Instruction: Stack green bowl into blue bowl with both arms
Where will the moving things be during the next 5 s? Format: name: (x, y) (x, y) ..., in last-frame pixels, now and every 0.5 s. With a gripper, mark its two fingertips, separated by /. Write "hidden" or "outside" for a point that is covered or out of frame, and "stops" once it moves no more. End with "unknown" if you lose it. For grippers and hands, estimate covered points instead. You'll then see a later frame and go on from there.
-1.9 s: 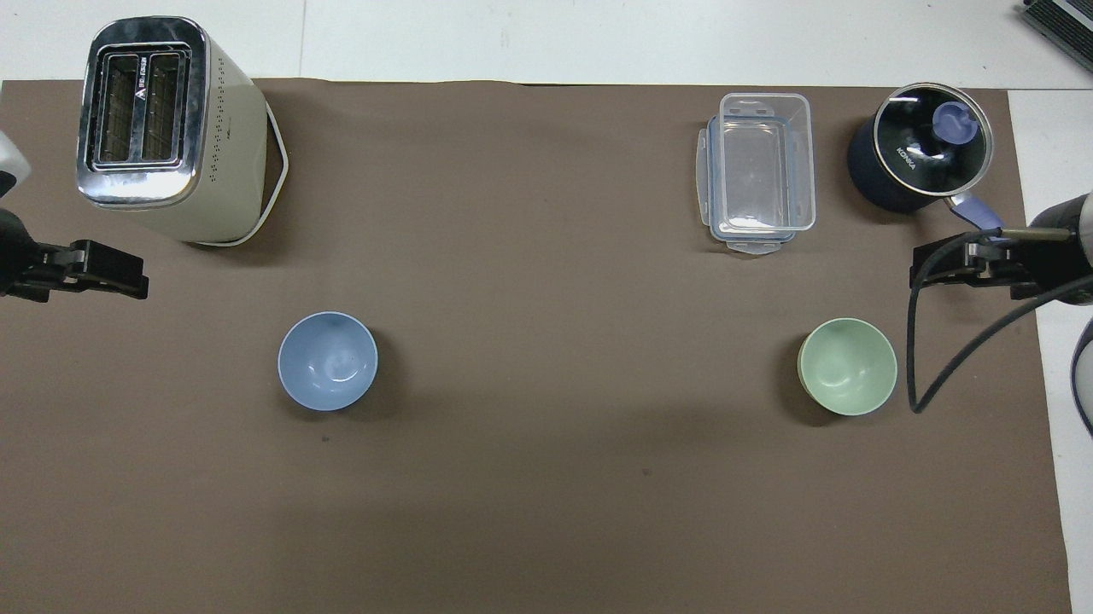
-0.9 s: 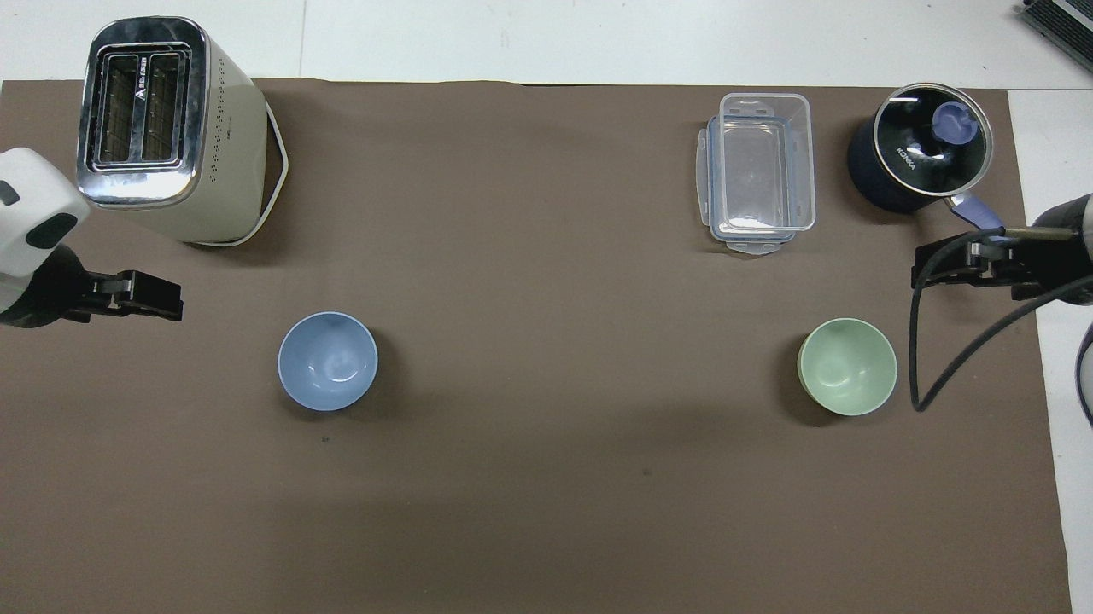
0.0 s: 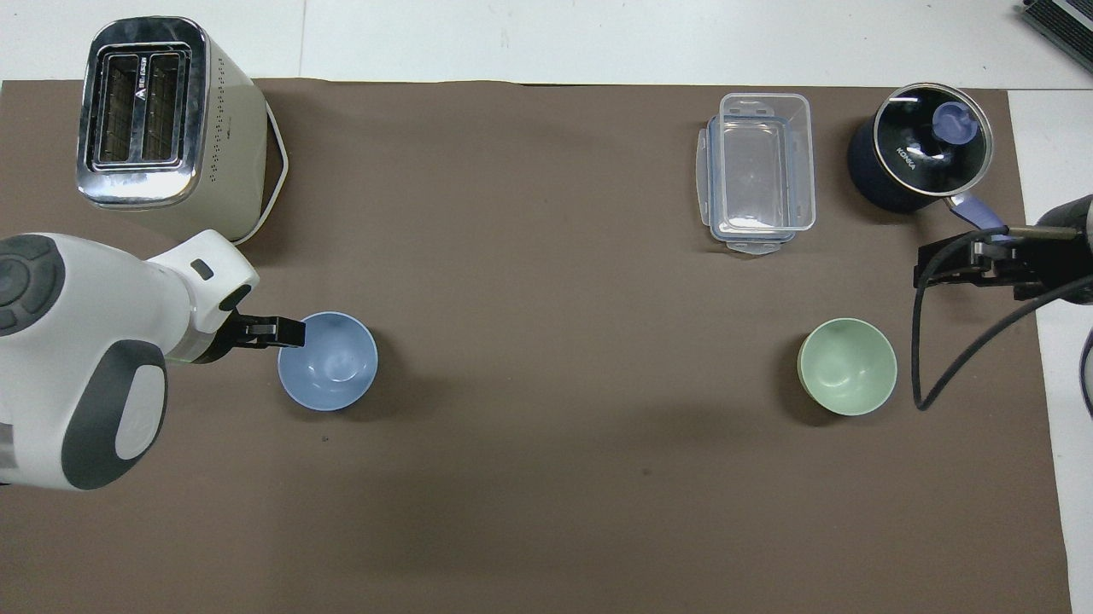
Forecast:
blue bowl: (328, 360) (328, 360) (337, 363) (340, 356) (331, 337) (372, 337) (446, 356) (514, 395) (534, 414) stops
robot's left gripper: (290, 334)/(219, 334) (319, 361)/(256, 360) (326, 369)/(292, 370) (303, 356)/(300, 356) (265, 326)/(261, 326) (326, 334)/(321, 334) (418, 356)/(415, 356) (483, 392)/(479, 392) (502, 401)/(489, 399) (485, 362)/(423, 358) (394, 306)/(329, 308)

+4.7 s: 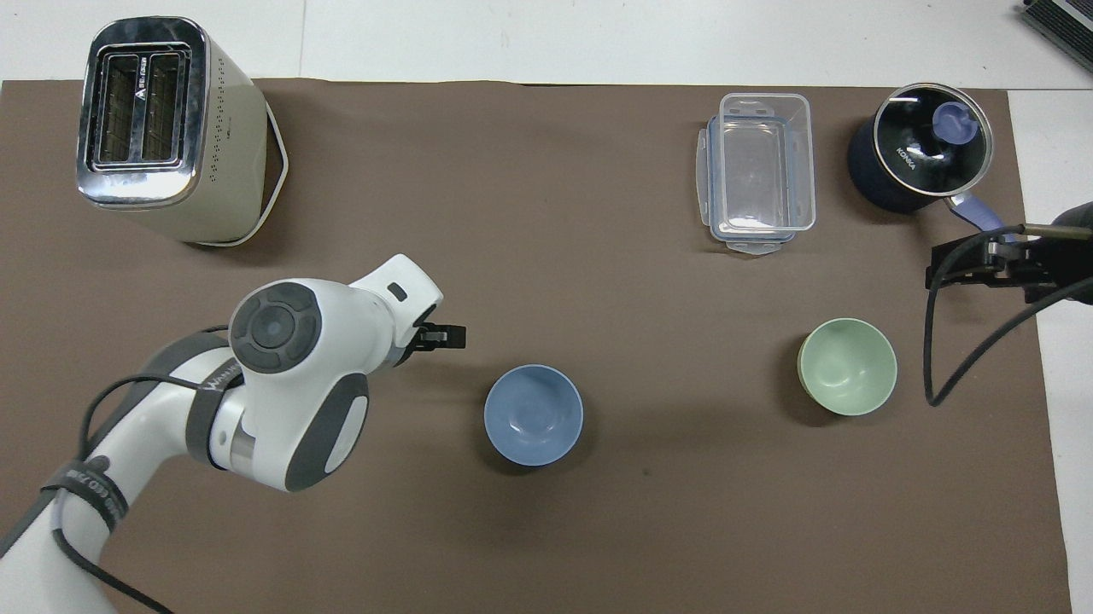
green bowl: (847, 365) (847, 365) (847, 365) (847, 365) (847, 365) (847, 365) (849, 365) (844, 358) (806, 352) (664, 370) (554, 404)
robot's left gripper: (449, 333)/(386, 334) (344, 292)/(276, 292) (214, 279)/(140, 276) (134, 284)/(49, 281) (88, 298)/outside stops
robot's right gripper: (1029, 290)/(934, 278) (1018, 302)/(934, 296) (971, 336)/(901, 332) (930, 358)/(867, 354) (915, 366)/(855, 362) (914, 366)/(862, 364) (894, 362)/(882, 361) (889, 356)/(887, 356) (813, 347)/(810, 347) (685, 369)/(682, 369) (596, 402)/(593, 402)

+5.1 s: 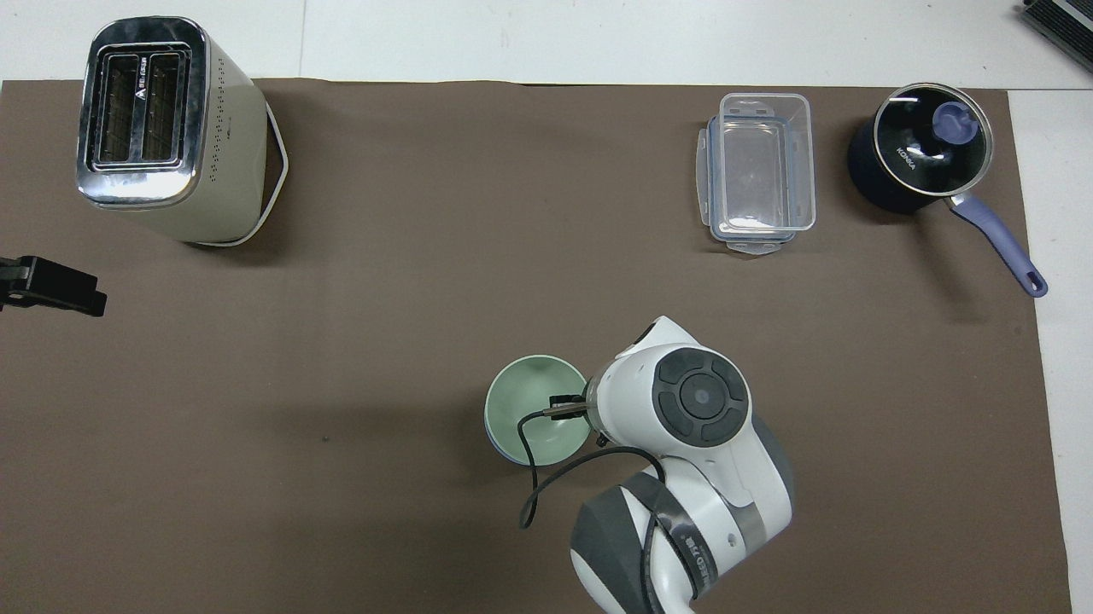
robot's right gripper: (595, 404)/(592, 404) (589, 407)/(586, 408) (583, 409)/(580, 410) (583, 409)/(580, 409) (583, 410)/(580, 410) (590, 407)/(579, 408) (647, 373)/(589, 372) (815, 310)/(742, 295) (1002, 277)/(912, 253) (1031, 261)/(934, 239) (1021, 282)/(924, 263)

